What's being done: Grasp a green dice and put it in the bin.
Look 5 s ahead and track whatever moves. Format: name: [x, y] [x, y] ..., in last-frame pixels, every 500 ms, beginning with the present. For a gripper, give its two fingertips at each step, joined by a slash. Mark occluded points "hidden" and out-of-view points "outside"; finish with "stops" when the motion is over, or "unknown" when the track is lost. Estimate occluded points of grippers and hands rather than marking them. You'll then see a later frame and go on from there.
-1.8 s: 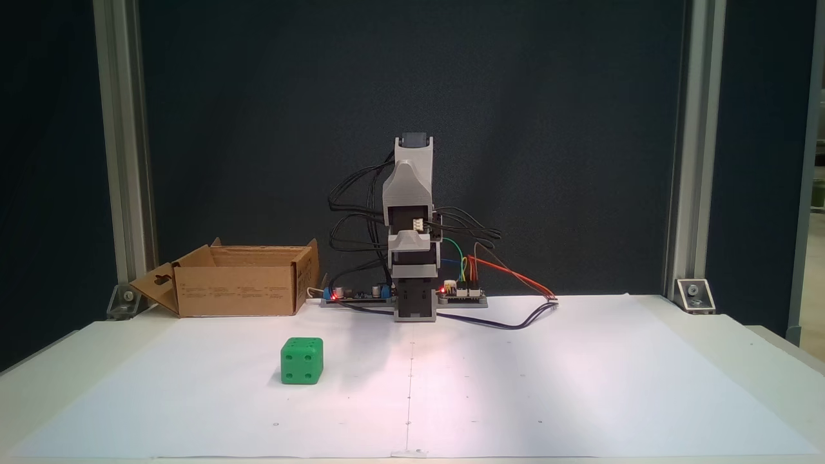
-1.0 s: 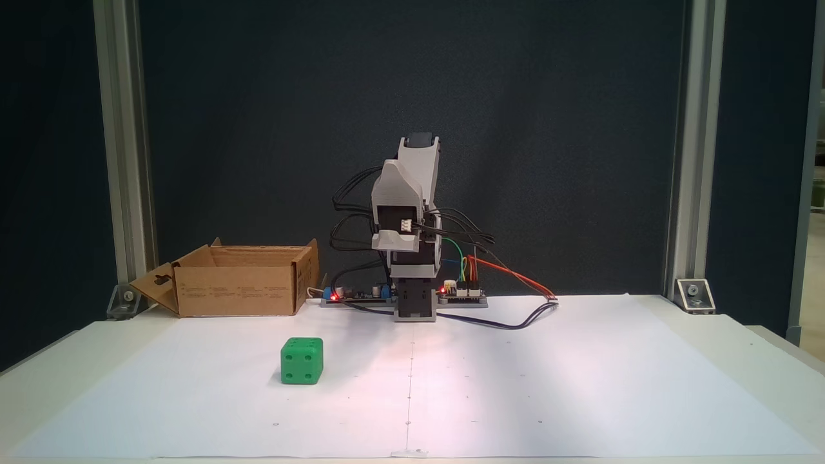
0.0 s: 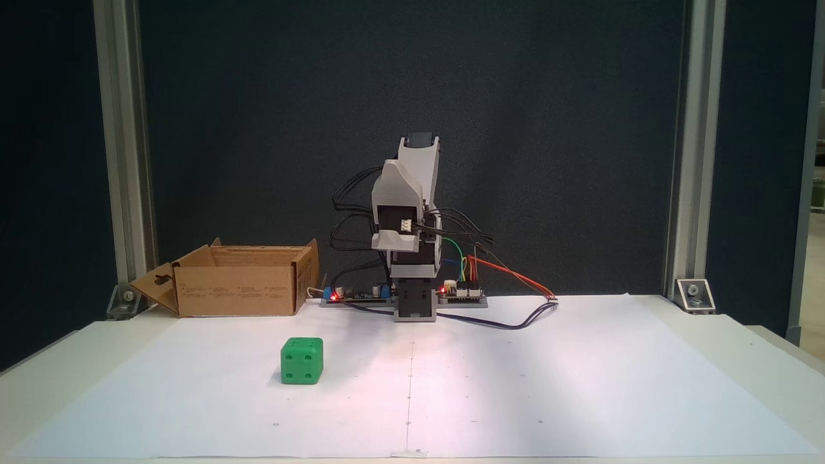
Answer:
gripper: [405, 139]/[400, 187] [405, 139]/[400, 187] [391, 93]/[386, 151] [365, 126]/[369, 185] [309, 239]/[331, 251] [332, 267]/[337, 263] [300, 250]/[311, 253] [274, 264]/[293, 270] [276, 283]/[294, 284] [286, 319]/[302, 317] [282, 343]/[297, 336]

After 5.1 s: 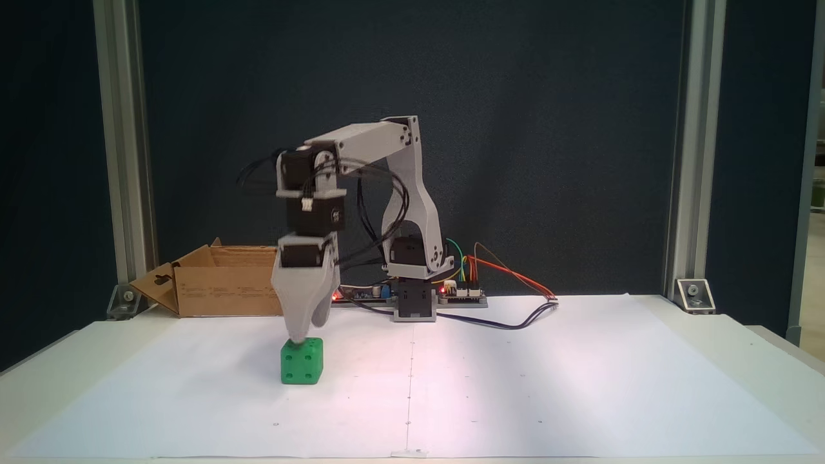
green dice: [302, 361] [302, 361] [302, 361] [302, 361] [303, 360] [297, 325] [260, 196] [232, 201] hidden hidden hidden
gripper: [279, 348]/[295, 341] [272, 355]/[286, 347] [271, 372]/[285, 365] [268, 382]/[283, 374] [271, 385]/[283, 377] [272, 379]/[279, 375] [195, 160]/[214, 176] [191, 203]/[210, 211] [212, 256]/[237, 259] [138, 162]/[171, 194] [282, 197]/[314, 241]

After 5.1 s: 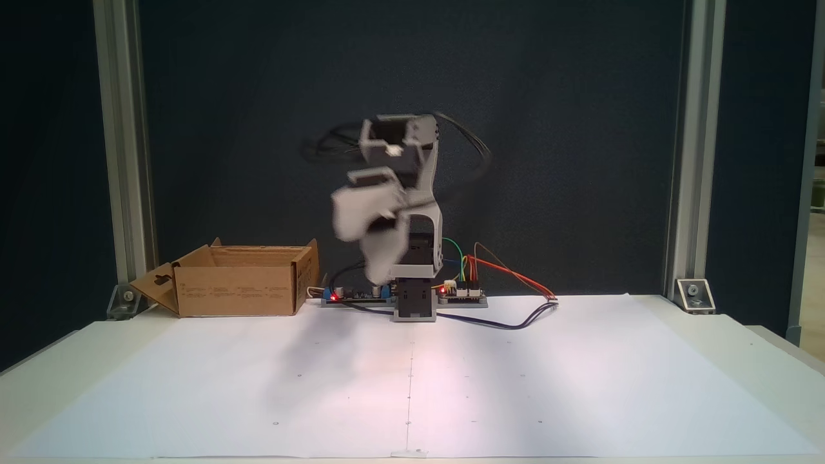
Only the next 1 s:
gripper: [336, 198]/[359, 245] [387, 198]/[399, 253] [391, 192]/[401, 248]

